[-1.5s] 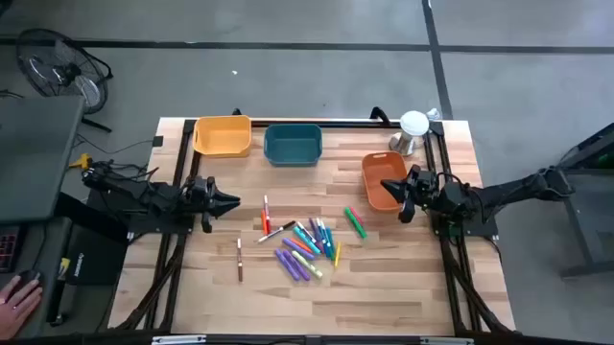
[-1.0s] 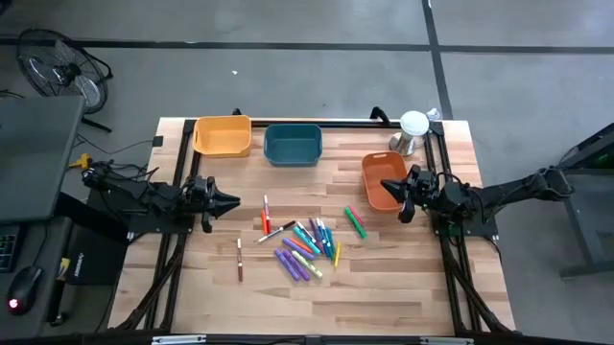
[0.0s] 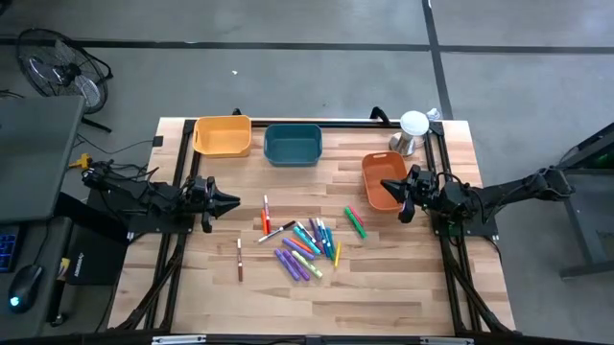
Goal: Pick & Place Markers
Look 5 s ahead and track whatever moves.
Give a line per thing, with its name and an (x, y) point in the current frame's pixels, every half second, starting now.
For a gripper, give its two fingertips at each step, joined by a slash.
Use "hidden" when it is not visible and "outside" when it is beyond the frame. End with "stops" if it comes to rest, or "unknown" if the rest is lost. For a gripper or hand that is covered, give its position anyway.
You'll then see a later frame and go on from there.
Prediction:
robot's right gripper: (379, 182)/(379, 182) (379, 182)/(379, 182) (379, 182)/(379, 182) (379, 182)/(379, 182) (379, 182)/(379, 182) (379, 183)/(379, 183) (374, 183)/(374, 183) (355, 206)/(355, 206) (357, 227)/(357, 227) (361, 226)/(361, 226) (358, 233)/(368, 228)

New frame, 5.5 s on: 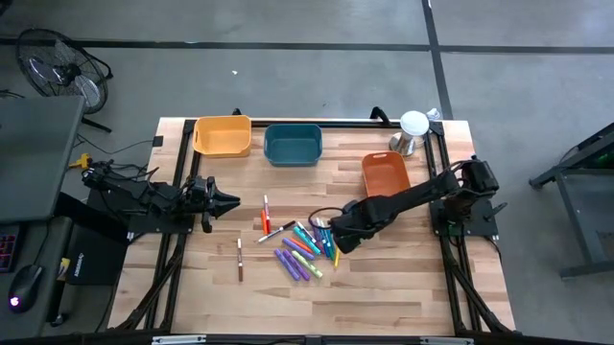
green marker: hidden hidden hidden hidden hidden hidden (341, 198) hidden hidden hidden (373, 181)
robot's right gripper: (355, 238)/(366, 230) (356, 237)/(369, 232) (355, 236)/(366, 232) (359, 236)/(365, 234) (360, 238)/(364, 236) (352, 241)/(355, 239) (342, 221)/(345, 220) (366, 196)/(370, 194) (395, 188)/(399, 187) (383, 192)/(387, 192) (376, 193)/(380, 192)

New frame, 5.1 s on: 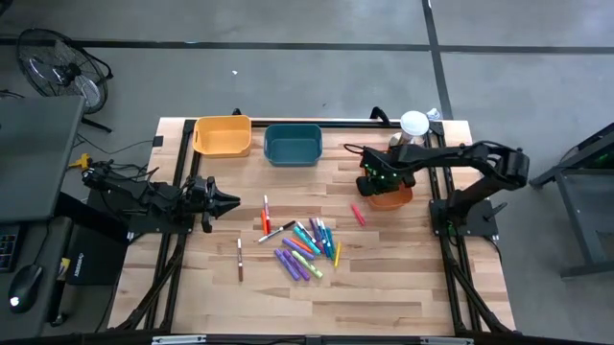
robot's right gripper: (376, 193)/(380, 192) (377, 194)/(381, 193) (376, 194)/(382, 193) (371, 192)/(379, 190) (368, 188)/(377, 185) (361, 209)/(369, 205) (361, 227)/(369, 222) (355, 225)/(363, 221) (357, 224)/(365, 219) (354, 227)/(361, 223) (356, 227)/(357, 226)

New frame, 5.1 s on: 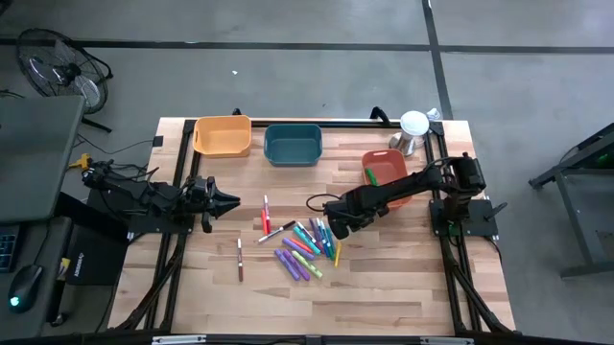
pink marker: hidden hidden hidden (340, 186) (332, 176) (313, 154) (298, 141) (297, 141) (301, 144) (301, 144) hidden
small black camera: hidden hidden hidden hidden hidden (333, 341) (320, 332) (311, 325) stops
robot's right gripper: (356, 227)/(357, 226) (356, 228)/(357, 227) (357, 224)/(359, 223) (348, 203)/(349, 202) (340, 187)/(341, 185) (319, 161)/(320, 159) (306, 145)/(307, 143) (301, 148)/(302, 146) (306, 152)/(307, 149) stops

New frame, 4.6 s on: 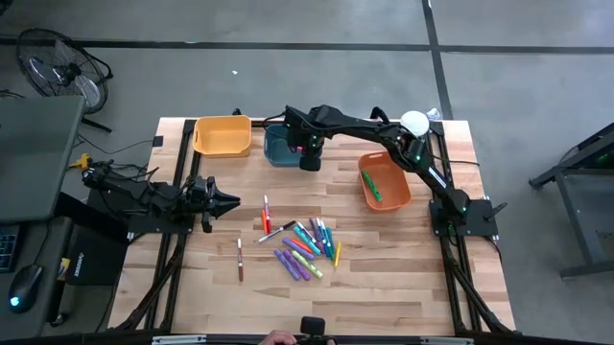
robot's right gripper: (308, 153)/(308, 150) (308, 152)/(309, 146) (317, 161)/(321, 155) (326, 185)/(330, 179) (330, 217)/(334, 211) (342, 250)/(348, 245) (339, 253)/(346, 252) (335, 248)/(342, 247) (336, 247)/(343, 246) (338, 251)/(345, 250) (340, 262)/(347, 261)

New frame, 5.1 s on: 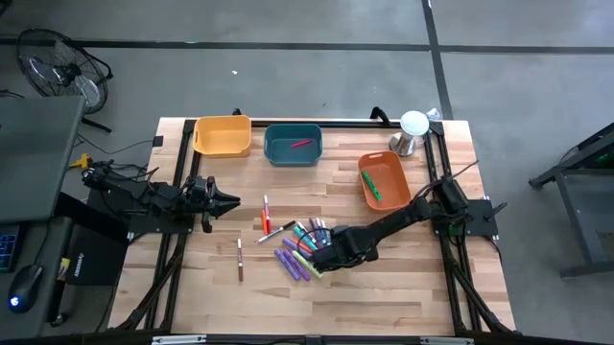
yellow marker: hidden hidden hidden hidden hidden (321, 219) (306, 202) (291, 185) (285, 186) (283, 190) (282, 193)
robot's left gripper: (240, 200)/(240, 203) (240, 200)/(240, 203) (240, 200)/(240, 203) (240, 200)/(240, 203) (240, 199)/(240, 203) (239, 195)/(239, 198) (232, 184)/(228, 192) (239, 179)/(235, 192) (265, 182)/(267, 197) (273, 183)/(275, 196) (280, 186)/(282, 198)
robot's right gripper: (340, 264)/(346, 263) (344, 262)/(347, 260) (347, 263)/(349, 261) (356, 256)/(357, 255) (345, 238)/(346, 237) (319, 227)/(320, 226) (297, 205)/(297, 203) (288, 189)/(289, 188) (285, 190)/(285, 188) (284, 199)/(285, 197) (282, 198)/(282, 197)

